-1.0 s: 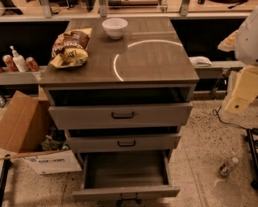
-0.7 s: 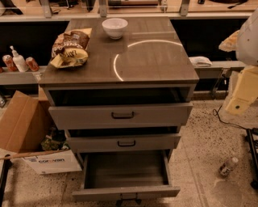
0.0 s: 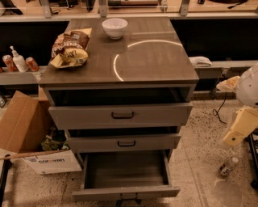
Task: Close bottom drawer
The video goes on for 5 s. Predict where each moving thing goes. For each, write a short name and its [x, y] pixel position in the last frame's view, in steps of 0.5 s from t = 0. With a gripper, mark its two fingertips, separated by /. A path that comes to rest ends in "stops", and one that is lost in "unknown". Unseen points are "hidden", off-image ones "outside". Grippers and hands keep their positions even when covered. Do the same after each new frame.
robot gripper with yellow fingers: [217, 87]/[223, 146] [208, 94]/[214, 151] [187, 115]/[195, 164] [181, 124]/[189, 170] [176, 132]/[184, 176] [176, 138]/[183, 181] [174, 148]/[180, 188] [171, 158]/[176, 194] [168, 164]/[173, 196] [166, 167]/[171, 197] [162, 175]/[168, 203]

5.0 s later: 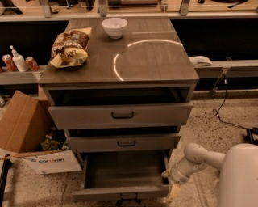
gray drawer with black handle: [126, 177] [126, 177] [126, 177] [126, 176] [126, 174] [126, 173] [126, 169] [125, 165] [125, 161] [125, 159] [125, 158]
robot gripper with yellow fingers: [162, 175]/[168, 203] [160, 191]/[163, 201] [158, 200]/[160, 203] [156, 204]/[158, 205] [155, 202]/[157, 205] [155, 197]/[157, 201] [154, 189]/[156, 192] [153, 179]/[154, 183] [151, 172]/[153, 176] [150, 169]/[152, 172] [150, 167]/[152, 171]

